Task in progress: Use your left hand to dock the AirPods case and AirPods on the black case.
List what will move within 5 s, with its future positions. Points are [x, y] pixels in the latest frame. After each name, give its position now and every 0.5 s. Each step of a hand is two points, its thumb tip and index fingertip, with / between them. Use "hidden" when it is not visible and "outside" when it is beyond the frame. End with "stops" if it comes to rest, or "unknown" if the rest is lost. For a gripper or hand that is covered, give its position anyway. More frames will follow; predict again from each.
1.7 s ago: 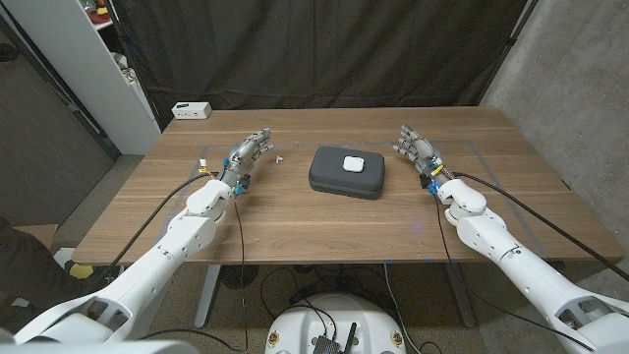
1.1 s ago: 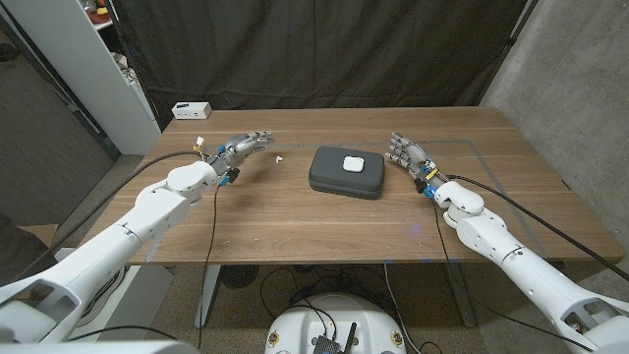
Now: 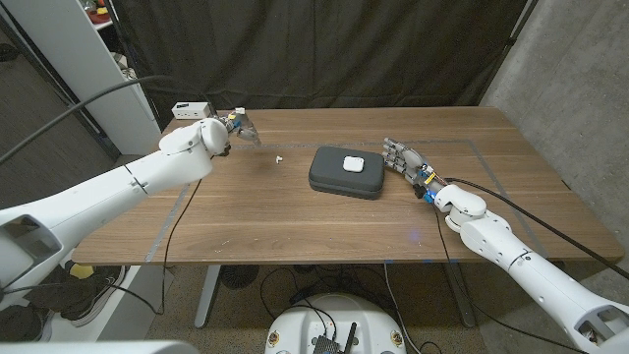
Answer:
white earbud: [279, 159] [279, 159] [279, 159] [279, 159] [279, 159] [279, 159] [279, 159] [280, 158] [282, 155] [285, 153] [296, 147]
left robot hand: [258, 145]/[258, 139] [261, 144]/[261, 138] [263, 143]/[265, 138] [266, 148]/[268, 143] [270, 155]/[272, 149] [276, 159]/[278, 154] [278, 160]/[280, 156] [279, 159]/[282, 156] [281, 156]/[284, 153] [283, 153]/[286, 150] [294, 147]/[297, 144]
right robot hand: [398, 148]/[385, 140] [398, 149]/[384, 140] [397, 149]/[383, 141] [398, 152]/[384, 143] [400, 155]/[384, 146] [401, 156]/[386, 147] [402, 156]/[388, 147] [403, 157]/[388, 147] [402, 159]/[388, 149] stops

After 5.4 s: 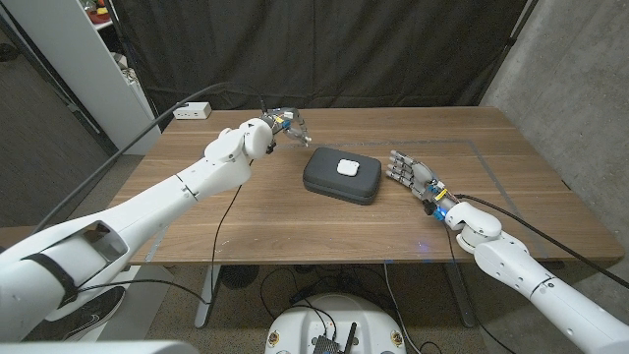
white earbud: [308, 142] [319, 144] [326, 147] [335, 148] [341, 151] [343, 154] [344, 157] [346, 160] [347, 163] stops
left robot hand: [306, 142]/[309, 138] [317, 143]/[320, 139] [324, 146]/[328, 143] [332, 147]/[336, 143] [339, 150]/[343, 146] [341, 153]/[345, 150] [342, 156]/[346, 153] [343, 159]/[347, 156] [344, 162]/[348, 159] stops
right robot hand: [408, 164]/[391, 151] [425, 160]/[406, 148] [429, 161]/[409, 149] [432, 161]/[410, 149] [433, 162]/[413, 150] [435, 163]/[414, 151] [437, 165]/[415, 153] [438, 168]/[417, 157] stops

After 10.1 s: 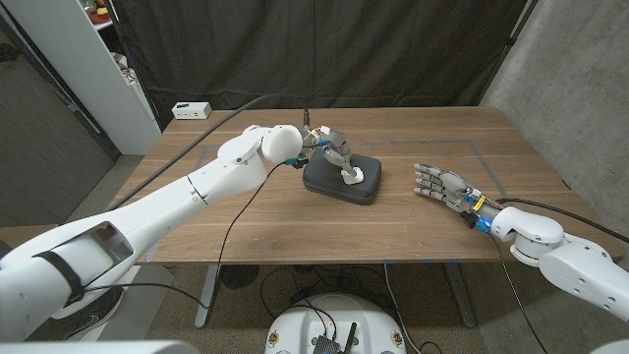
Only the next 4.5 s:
left robot hand: [355, 175]/[349, 159] [357, 177]/[351, 161] [358, 175]/[352, 159] [358, 174]/[353, 157] [357, 173]/[352, 156] [355, 174]/[351, 157] [353, 172]/[351, 156] [351, 169]/[351, 154] [351, 160]/[349, 147] [348, 146]/[350, 135]
right robot hand: [437, 175]/[415, 165] [440, 176]/[417, 166] [443, 175]/[419, 164] [445, 173]/[422, 162] [446, 170]/[422, 157] [445, 168]/[421, 154] [445, 167]/[421, 153] [445, 166]/[421, 152] [443, 163]/[420, 149] [438, 157]/[416, 141]

